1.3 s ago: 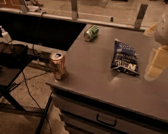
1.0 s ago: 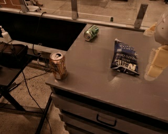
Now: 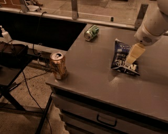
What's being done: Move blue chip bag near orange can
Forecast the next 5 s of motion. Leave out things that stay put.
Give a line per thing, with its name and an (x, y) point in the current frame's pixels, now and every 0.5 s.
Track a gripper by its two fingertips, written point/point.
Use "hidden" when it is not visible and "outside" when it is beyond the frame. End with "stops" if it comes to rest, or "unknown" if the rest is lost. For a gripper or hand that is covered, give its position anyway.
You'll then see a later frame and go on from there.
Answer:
blue chip bag: (125, 58) (124, 58) (124, 58) (124, 58) (124, 58) (124, 57) (123, 54) (122, 51) (119, 51) (117, 52) (110, 55)
robot gripper: (127, 64)/(135, 37) (122, 66)/(131, 46) (121, 66)/(128, 51) (122, 65)/(127, 53) (122, 65)/(125, 55) (122, 65)/(125, 56) (121, 62)/(124, 54) (120, 60)/(122, 52) (118, 61)/(120, 52) (117, 62)/(118, 53) (111, 64)/(112, 56)

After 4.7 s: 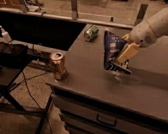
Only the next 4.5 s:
blue chip bag: (116, 52) (107, 57) (98, 62) (94, 64) (91, 67) (90, 67) (89, 69) (88, 71) stops
robot gripper: (116, 62)/(118, 53) (108, 66)/(109, 57) (99, 69)/(99, 61) (96, 71)/(96, 63) (93, 74)/(93, 65) (92, 75)/(92, 66) (95, 79)/(91, 58) (103, 81)/(91, 50) (114, 78)/(98, 45) (120, 77)/(104, 41)

